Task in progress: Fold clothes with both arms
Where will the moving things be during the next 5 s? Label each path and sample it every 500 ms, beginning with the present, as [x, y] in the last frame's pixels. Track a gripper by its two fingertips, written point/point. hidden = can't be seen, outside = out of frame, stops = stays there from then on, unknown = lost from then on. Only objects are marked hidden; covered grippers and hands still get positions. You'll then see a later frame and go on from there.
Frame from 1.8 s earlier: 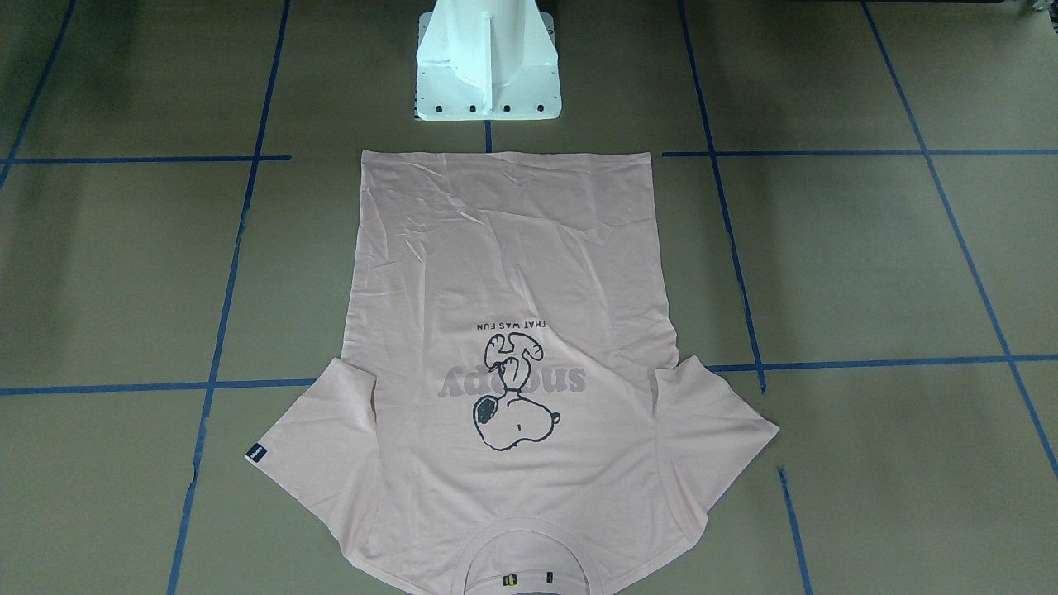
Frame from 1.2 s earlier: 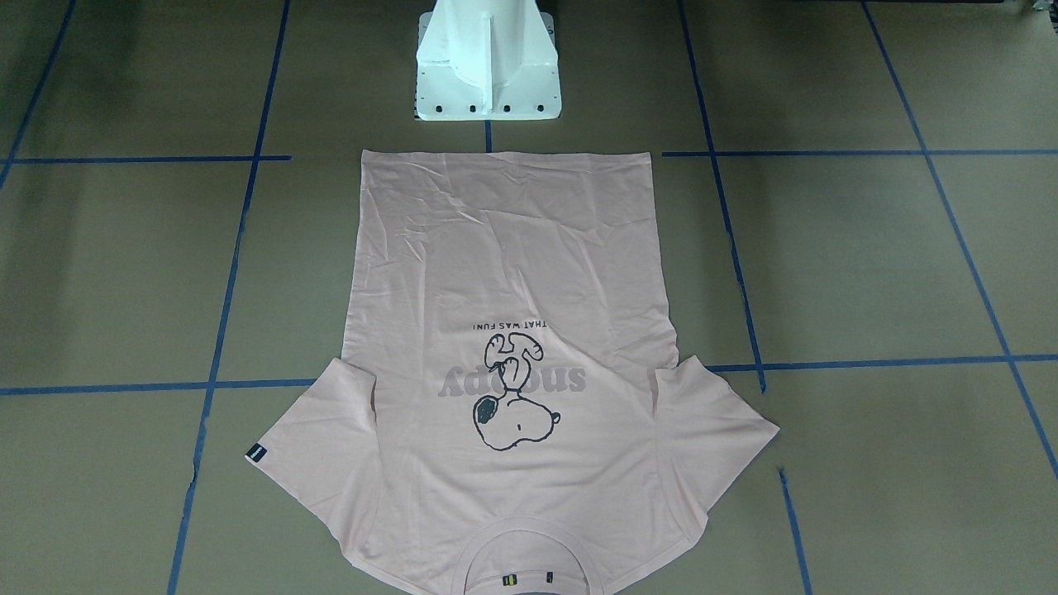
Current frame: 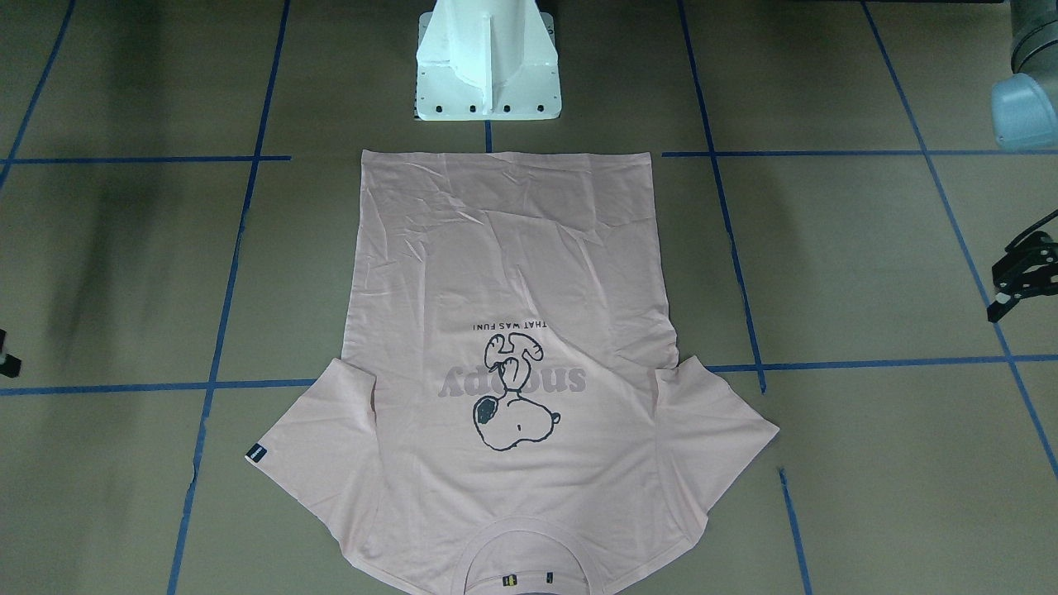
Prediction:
robot's left gripper: outside/[995, 318] [982, 367]/[907, 339] [966, 372]/[895, 348] stops
robot's right gripper: [11, 369]/outside [207, 421]/[141, 429] [288, 437]/[225, 441] [287, 446]/[228, 451] [280, 450]/[237, 454] [264, 454]/[264, 454] [265, 455]/[263, 455] [280, 454]/[231, 460] stops

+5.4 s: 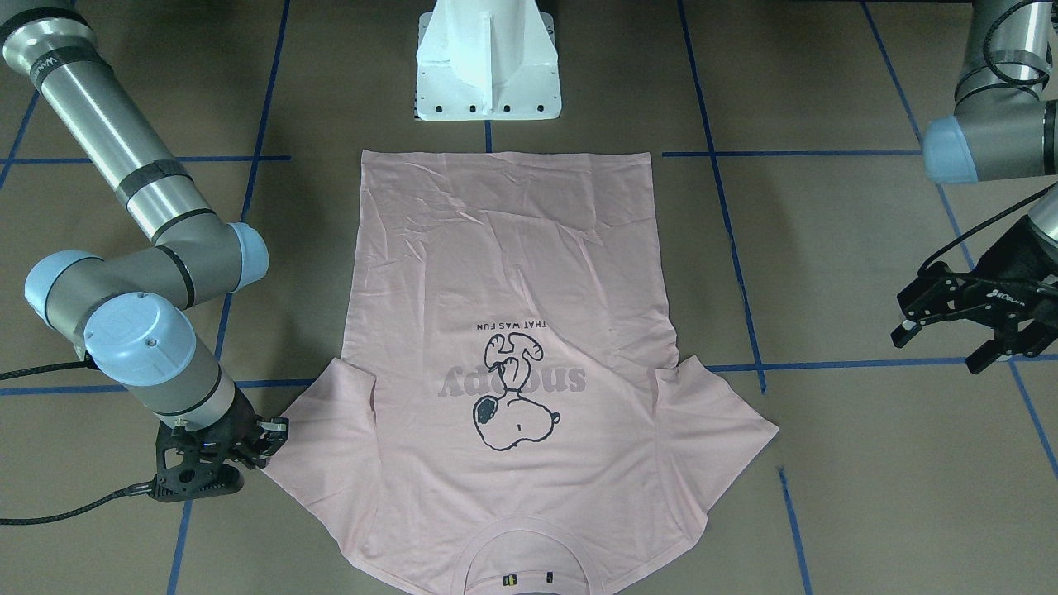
robot's left gripper: [966, 368]/[896, 344] [966, 369]/[896, 344] [968, 370]/[898, 345] [970, 369]/[899, 345] [970, 369]/[899, 344] [947, 375]/[878, 355] [832, 390]/[770, 389] [810, 429]/[751, 434] [798, 433]/[740, 437] [792, 429]/[736, 433] [789, 429]/[738, 432]
robot's right gripper: [265, 462]/[254, 464] [273, 464]/[271, 465] [329, 455]/[327, 455] [423, 440]/[422, 441] [454, 446]/[443, 449] [476, 415]/[419, 424] [420, 328]/[348, 326] [378, 294]/[306, 291] stops

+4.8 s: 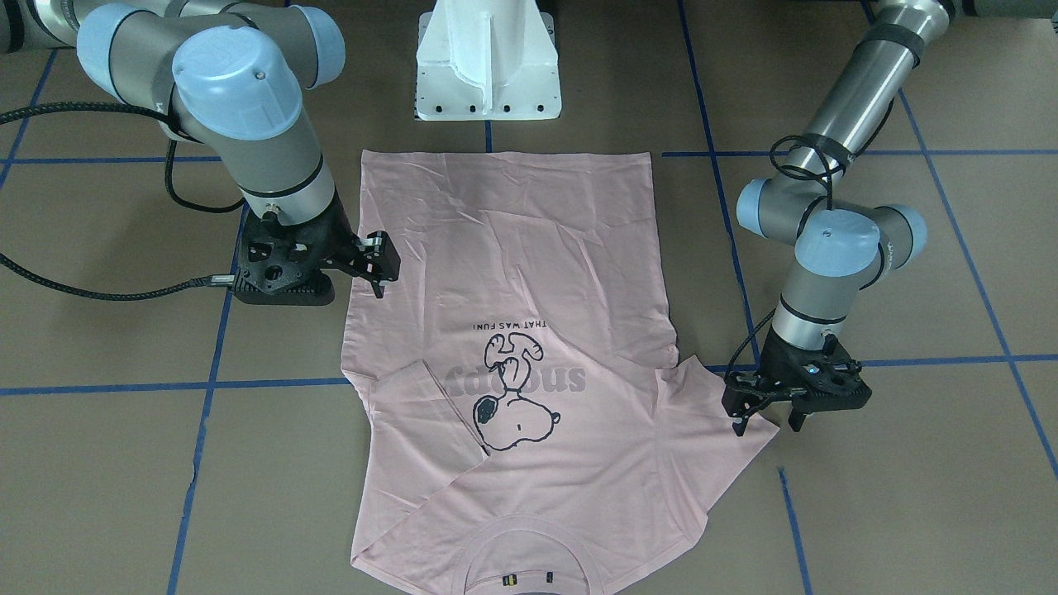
robot's left gripper: [791, 429]/[737, 432] [781, 431]/[744, 434] [755, 432]/[754, 432] [687, 416]/[685, 416] [593, 448]/[591, 448] [584, 438]/[546, 443] [615, 369]/[557, 370] [663, 271]/[606, 266] [693, 238]/[636, 230] stops
robot's right gripper: [379, 292]/[307, 290] [380, 291]/[308, 290] [379, 292]/[307, 290] [378, 292]/[306, 291] [375, 294]/[303, 293] [372, 298]/[301, 298] [361, 273]/[292, 274] [372, 208]/[310, 205] [405, 149]/[352, 145] [388, 153]/[339, 149] [393, 154]/[343, 150]

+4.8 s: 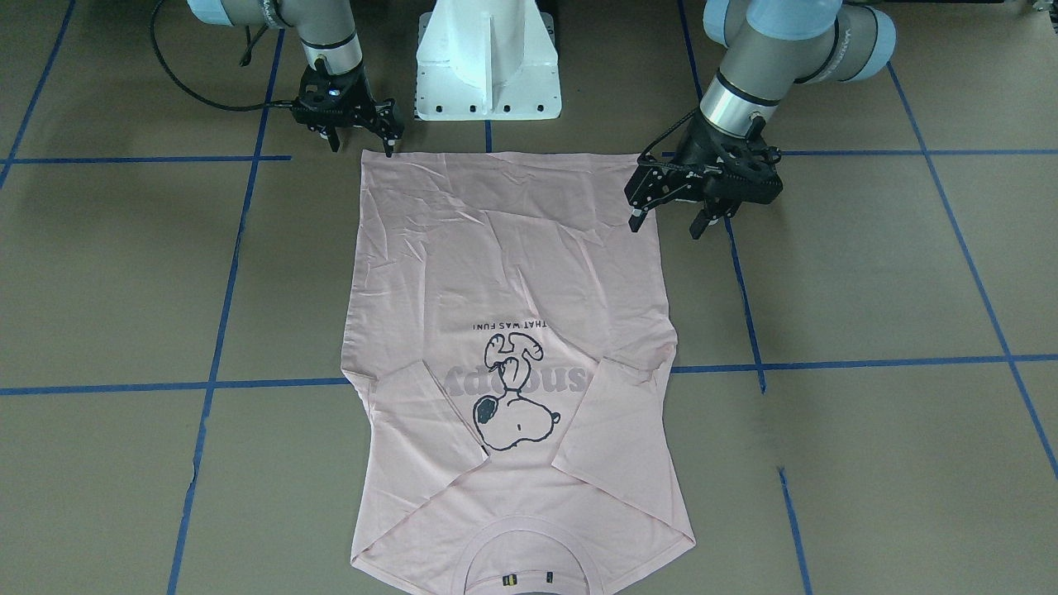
robot's left gripper: [689, 237]/[633, 230] [688, 237]/[631, 229] [687, 237]/[631, 229] [687, 237]/[631, 229] [687, 236]/[631, 229] [687, 237]/[631, 229] [687, 237]/[631, 230] [675, 221]/[624, 224] [667, 185]/[624, 199] [653, 156]/[613, 174] [662, 153]/[624, 173]
robot's right gripper: [389, 155]/[340, 150] [399, 154]/[350, 149] [397, 160]/[348, 155] [392, 165]/[347, 160] [386, 165]/[356, 162] [380, 165]/[366, 163] [375, 163]/[374, 163] [378, 160]/[377, 160] stops

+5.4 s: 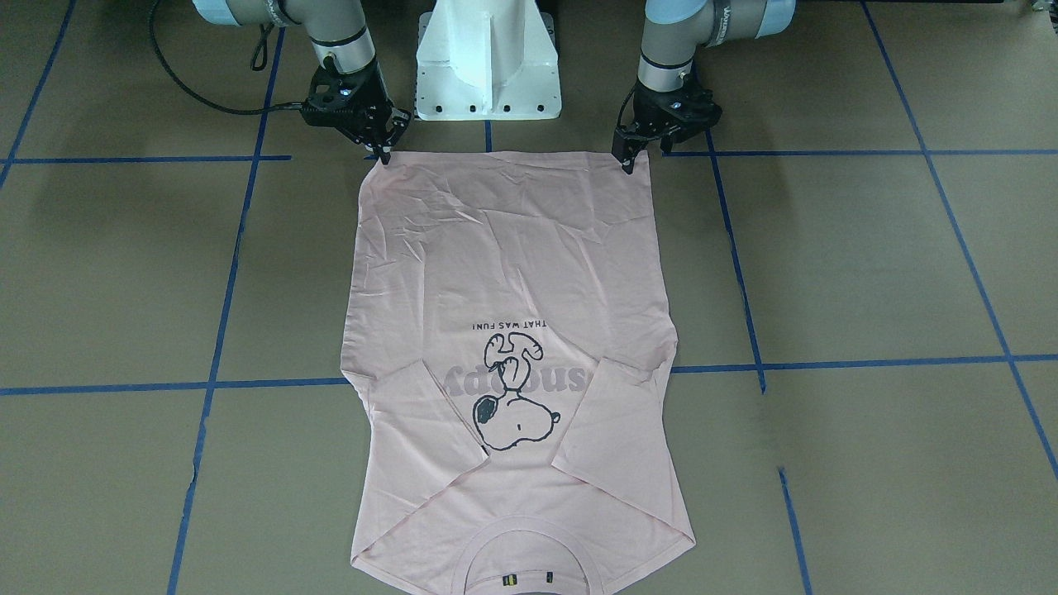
pink Snoopy T-shirt: [514, 378] [514, 378] [515, 373] [515, 367] [515, 357] [509, 323] [503, 289] [502, 310] [503, 338] [504, 349] [505, 355]
robot's left gripper: [663, 154]/[627, 172] [654, 158]/[630, 169] [638, 159]/[637, 160] [637, 140]/[636, 140] [629, 116]/[628, 117] [625, 51]/[624, 51] [613, 50]/[612, 50] [629, 136]/[628, 136] [661, 249]/[660, 249] [686, 346]/[684, 346] [701, 371]/[700, 372]
robot's right gripper: [386, 162]/[385, 162] [385, 164]/[384, 163] [385, 164]/[384, 164] [382, 158]/[381, 158] [369, 117]/[367, 117] [350, 61]/[349, 61] [365, 88]/[363, 89] [340, 199]/[339, 199] [343, 295]/[341, 296] [337, 382]/[335, 382] [337, 421]/[335, 421]

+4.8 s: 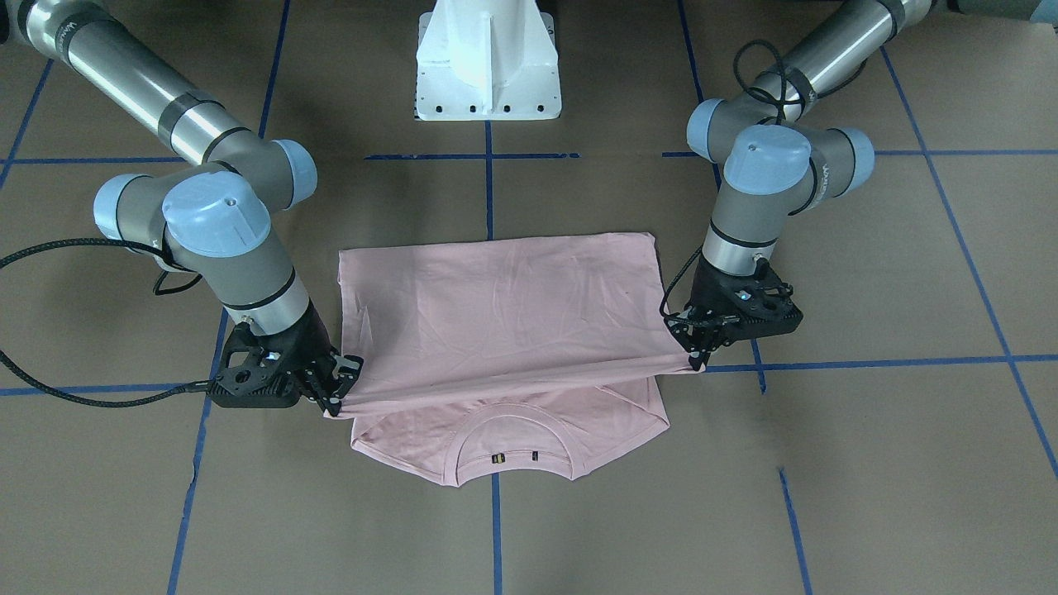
robot's left gripper: [696, 366]/[694, 366] [701, 376]/[699, 376] [694, 378]/[693, 378] [693, 377]/[689, 378] [710, 372]/[669, 378] [710, 356]/[651, 362] [701, 338]/[641, 343] stops
robot's right gripper: [335, 410]/[333, 410] [336, 436]/[334, 436] [342, 439]/[340, 439] [345, 428]/[339, 427] [368, 420]/[327, 419] [375, 353]/[312, 352] [377, 290]/[321, 281] [375, 281]/[321, 271] [375, 278]/[325, 269] stops

